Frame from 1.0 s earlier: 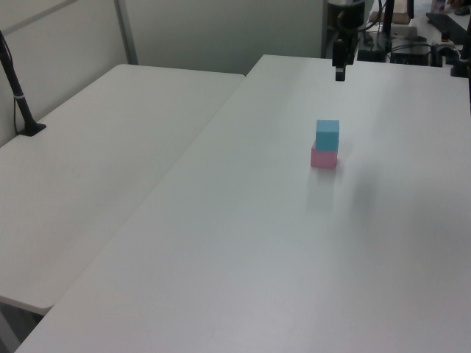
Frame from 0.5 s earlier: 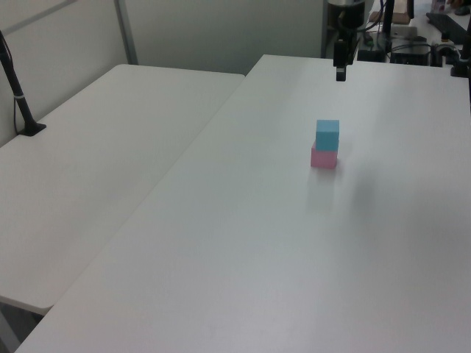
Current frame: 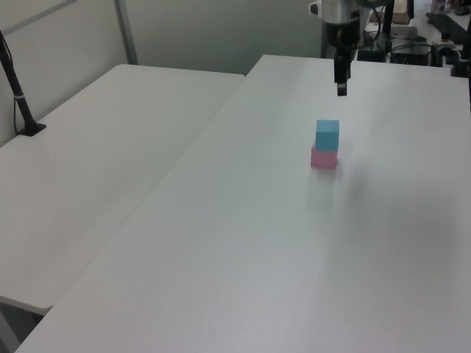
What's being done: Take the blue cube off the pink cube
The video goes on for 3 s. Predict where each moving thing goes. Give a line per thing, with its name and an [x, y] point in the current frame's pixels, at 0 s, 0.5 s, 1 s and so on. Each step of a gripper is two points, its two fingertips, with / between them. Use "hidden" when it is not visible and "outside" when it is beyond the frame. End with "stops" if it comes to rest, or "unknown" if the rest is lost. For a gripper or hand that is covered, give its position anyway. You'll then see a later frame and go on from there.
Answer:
blue cube: [327, 135] [327, 135] [327, 136] [353, 130] [389, 147] [384, 164] [386, 164]
gripper: [346, 80]/[342, 96] [335, 108]/[333, 127] [330, 124]/[328, 141] [347, 115]/[345, 127] [391, 137]/[391, 149] [387, 154]/[384, 169] [377, 123]/[373, 143]

